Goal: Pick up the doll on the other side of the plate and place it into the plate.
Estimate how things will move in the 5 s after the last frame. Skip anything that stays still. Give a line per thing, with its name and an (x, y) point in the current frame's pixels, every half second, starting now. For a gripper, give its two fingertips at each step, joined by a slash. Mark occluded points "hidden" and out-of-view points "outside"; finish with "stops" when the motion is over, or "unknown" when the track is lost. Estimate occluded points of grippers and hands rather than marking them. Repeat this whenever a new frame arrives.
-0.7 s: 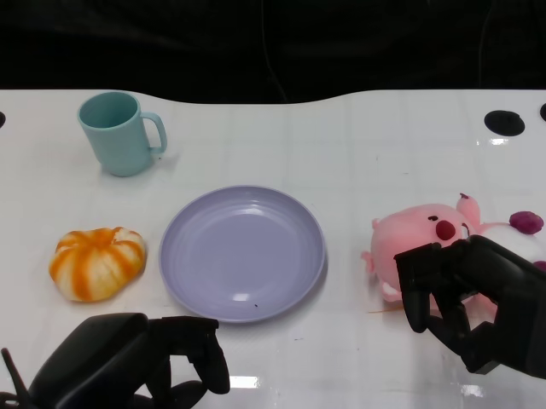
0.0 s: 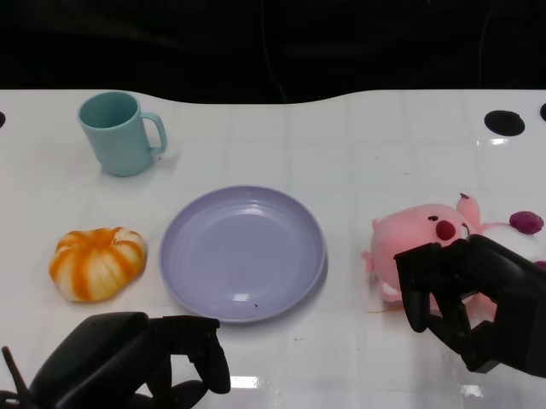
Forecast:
pink plush doll: (461, 254) (461, 254) (461, 254) (461, 254) (461, 254) (461, 254) (460, 253) (455, 253) (446, 254) (446, 251) (418, 227)
right gripper: (426, 319)/(419, 331) (412, 314)/(394, 317) (403, 310)/(372, 290) (408, 304)/(364, 213) (444, 278)/(397, 176) (447, 265)/(407, 186) (433, 245)/(402, 196) (418, 236)/(392, 203) (409, 233)/(385, 211) (404, 243)/(386, 215) (382, 236)/(367, 187)

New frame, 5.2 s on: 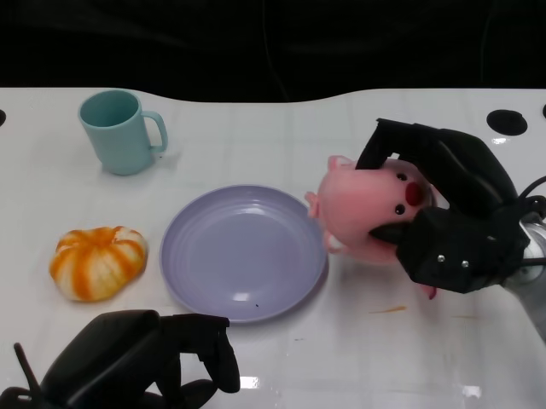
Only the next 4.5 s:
pink plush doll: (402, 215) (324, 196) (269, 209) (249, 227) (253, 239) stops
left gripper: (216, 383)/(234, 391) (220, 386)/(238, 393) (227, 387)/(246, 396) (230, 386)/(249, 394) (231, 383)/(249, 391) (229, 381)/(248, 390) (227, 380)/(246, 388) (222, 379)/(241, 387) (215, 383)/(233, 391) (207, 387)/(226, 395)
right gripper: (369, 233)/(357, 171) (298, 217)/(278, 153) (246, 232)/(219, 171) (229, 248)/(183, 167) (231, 243)/(179, 145) (274, 256)/(224, 147) (327, 267)/(284, 186) (380, 276)/(345, 248) (412, 290)/(391, 295) (416, 304)/(403, 315)

